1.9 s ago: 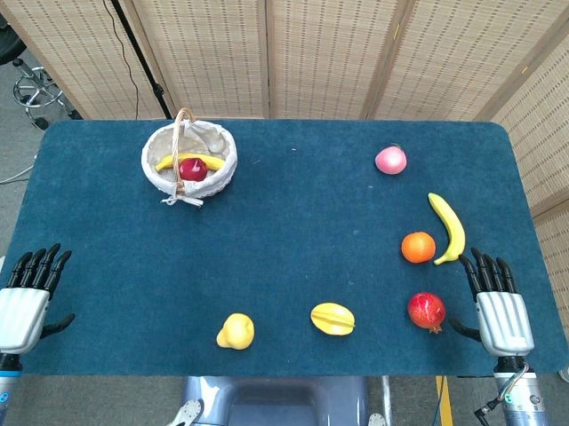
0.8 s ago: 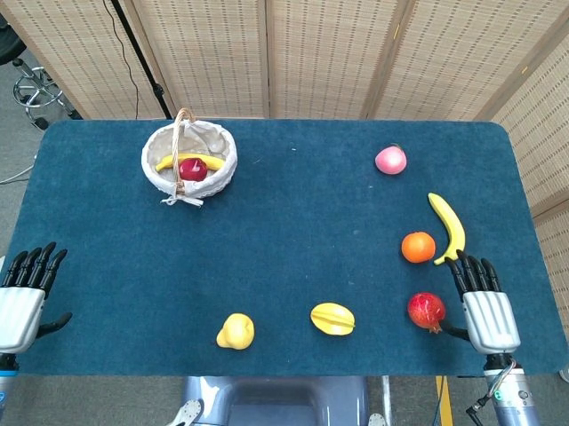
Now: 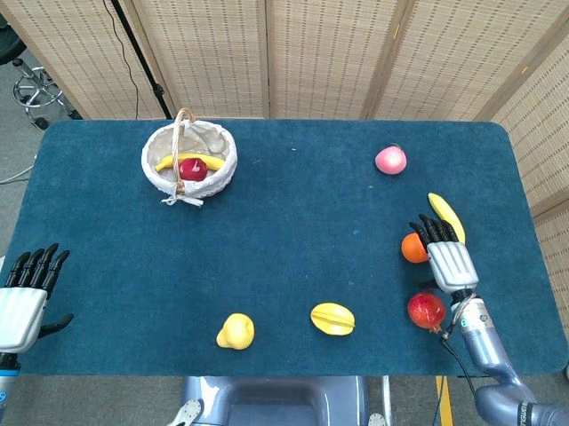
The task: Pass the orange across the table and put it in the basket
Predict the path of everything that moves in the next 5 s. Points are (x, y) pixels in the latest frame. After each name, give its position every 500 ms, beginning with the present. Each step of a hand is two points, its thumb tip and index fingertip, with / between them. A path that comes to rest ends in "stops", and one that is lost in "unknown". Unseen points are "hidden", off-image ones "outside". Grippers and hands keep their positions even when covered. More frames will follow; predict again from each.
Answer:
orange: (418, 248) (418, 248) (419, 250) (389, 262) (332, 273) (293, 248) (278, 229) (270, 246) (266, 254) stops
right robot hand: (418, 285)/(410, 223) (405, 274)/(400, 222) (403, 272)/(401, 241) (375, 280)/(373, 253) (318, 290)/(317, 264) (277, 259)/(278, 236) (260, 237)/(265, 217) (248, 253)/(247, 221) (248, 266)/(241, 227) (307, 284)/(290, 243) (392, 305)/(382, 261)

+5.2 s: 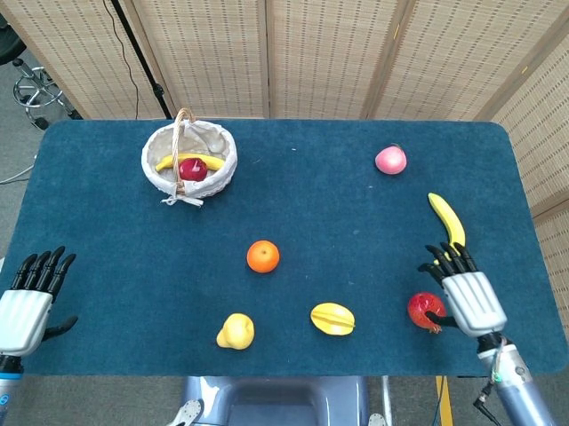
orange: (263, 256) (263, 256) (263, 256) (263, 256) (263, 256) (263, 256) (259, 247) (224, 214) (207, 184) (206, 162) (196, 147)
left robot hand: (77, 317)/(75, 255) (103, 301)/(106, 237) (164, 304)/(177, 243) (206, 296)/(221, 239) (235, 287)/(256, 233) (249, 276)/(268, 234) (248, 264)/(262, 229) (214, 230)/(226, 197) (199, 200)/(212, 168) (200, 177)/(211, 145) (192, 163)/(201, 130)
right robot hand: (426, 313)/(419, 269) (455, 348)/(454, 302) (462, 357)/(463, 311) (462, 361)/(463, 316) (455, 367)/(454, 323) (451, 370)/(450, 328) (451, 372)/(450, 331) (448, 376)/(446, 333) stops

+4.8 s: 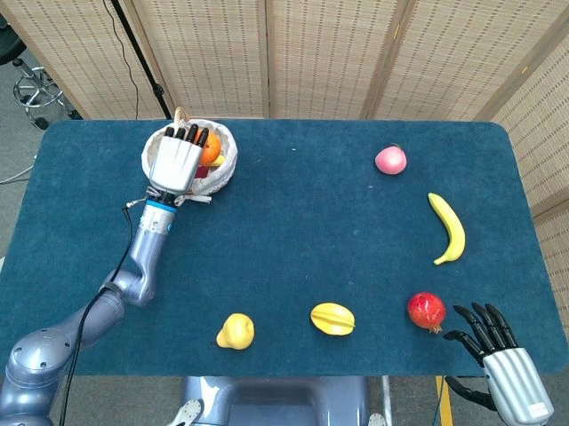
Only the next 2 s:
orange: (204, 147) (186, 147) (209, 160) (204, 153) (204, 153)
dark red apple: (194, 169) (187, 173) (180, 176) stops
left robot hand: (197, 163)/(207, 130) (184, 163)/(192, 130) (197, 180)/(206, 128) (177, 216)/(185, 154) (121, 267)/(116, 202)
right robot hand: (446, 378)/(444, 336) (445, 380)/(443, 337) (445, 380)/(442, 338) (442, 375)/(438, 333) (442, 358)/(440, 316)

